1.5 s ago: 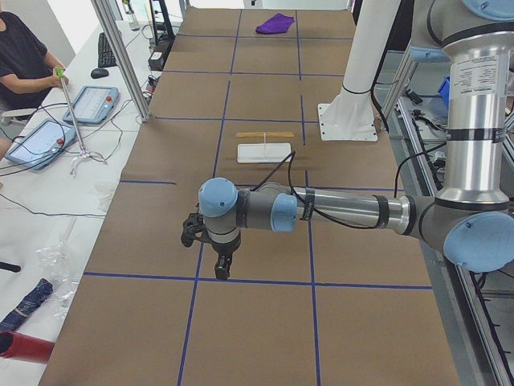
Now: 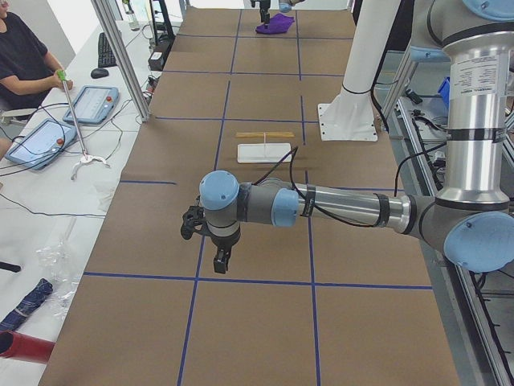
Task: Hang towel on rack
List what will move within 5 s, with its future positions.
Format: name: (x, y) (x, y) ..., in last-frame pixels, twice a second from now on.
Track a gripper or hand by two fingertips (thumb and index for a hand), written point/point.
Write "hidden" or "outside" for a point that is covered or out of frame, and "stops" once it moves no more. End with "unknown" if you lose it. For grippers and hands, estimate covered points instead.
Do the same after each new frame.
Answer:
purple towel: (275, 24) (275, 24) (275, 24) (271, 24) (263, 25) (252, 24) (235, 21) (230, 29) (240, 49) (250, 69) (256, 81)
human hand on the right: (67, 80)/(71, 88) (67, 80)/(71, 88) (67, 80)/(71, 88) (65, 77)/(70, 83) (63, 71)/(68, 76) (62, 68)/(67, 71) stops
robot's left gripper: (224, 268)/(232, 241) (224, 268)/(232, 241) (224, 268)/(232, 241) (224, 268)/(232, 241) (224, 267)/(232, 239) (218, 260)/(228, 234) (194, 237)/(209, 213) (186, 189)/(197, 166) (195, 135)/(200, 112) (216, 104)/(218, 83) (235, 91)/(236, 70)
robot's right gripper: (269, 30)/(266, 24) (270, 30)/(267, 25) (269, 30)/(268, 27) (268, 29)/(268, 29) (263, 26)/(263, 25) (245, 15)/(245, 14) (227, 8)/(226, 8) (219, 20)/(219, 20) (225, 41)/(225, 40) (242, 62)/(242, 62) (251, 71)/(251, 70)

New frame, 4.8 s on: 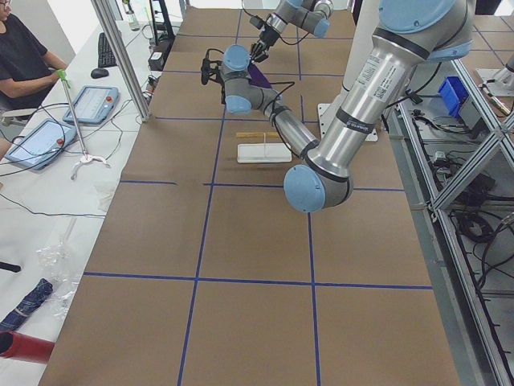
purple towel: (255, 79) (257, 82) (257, 83) (257, 83) (258, 82) (258, 82) (258, 82) (255, 84) (253, 87) (249, 88) (243, 88)
human hand on the left: (59, 72)/(63, 76) (59, 73)/(63, 77) (58, 75)/(63, 79) (57, 77)/(62, 81) (57, 79)/(61, 82) (56, 81)/(60, 84) (56, 81)/(60, 84) (55, 82)/(59, 85) stops
robot's left gripper: (227, 97)/(229, 76) (238, 86)/(238, 66) (237, 79)/(235, 58) (237, 80)/(235, 60) (239, 80)/(237, 61) (241, 76)/(240, 66) (242, 70)/(242, 70) (242, 70)/(242, 69) (241, 67)/(241, 67) (239, 55)/(239, 55) (241, 54)/(241, 53)
robot's right gripper: (250, 69)/(249, 69) (251, 70)/(251, 70) (254, 69)/(254, 69) (256, 68)/(255, 67) (256, 67)/(255, 67) (256, 67)/(255, 67) (255, 66)/(255, 66) (258, 66)/(255, 63) (266, 62)/(258, 55) (267, 38)/(260, 31) (259, 17)/(257, 7)

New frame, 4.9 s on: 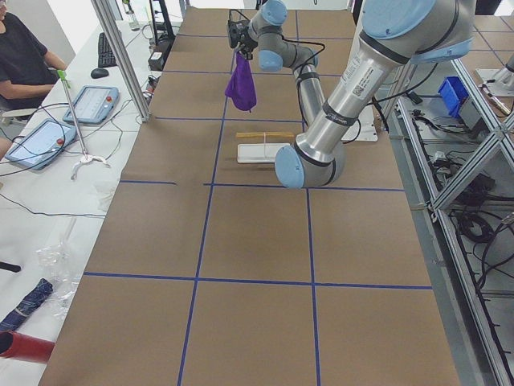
purple towel: (241, 85) (252, 99) (264, 112) (272, 124) (271, 130) (269, 137) (268, 142) (267, 143) stops
robot's left gripper: (238, 52)/(238, 51) (254, 62)/(253, 62) (262, 81)/(262, 81) (262, 108)/(261, 108) (256, 133)/(256, 133) (251, 148)/(251, 148) (249, 157)/(248, 156) (253, 162)/(244, 154) (243, 161)/(238, 151) (228, 162)/(230, 150) (207, 181)/(214, 166)
robot's right gripper: (260, 20)/(258, 11) (257, 7)/outside (255, 1)/outside (254, 1)/outside (253, 2)/outside (253, 2)/outside (254, 2)/outside (253, 2)/outside (253, 2)/outside (255, 1)/outside (255, 5)/outside

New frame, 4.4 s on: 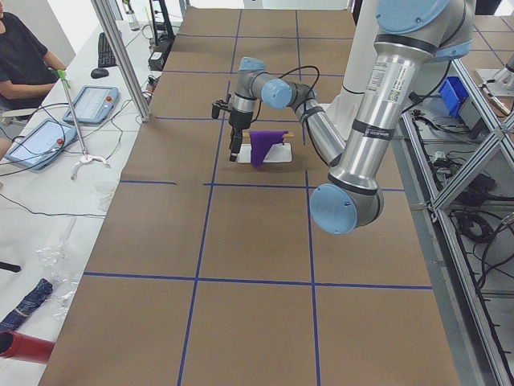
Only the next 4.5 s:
human hand on the left: (53, 83)/(57, 85) (51, 86)/(55, 89) (50, 90)/(54, 93) stops
robot's left gripper: (232, 162)/(232, 150) (214, 173)/(220, 158) (195, 213)/(205, 194) (196, 269)/(207, 243) (218, 290)/(227, 262) (221, 283)/(227, 254) (220, 285)/(225, 256) stops

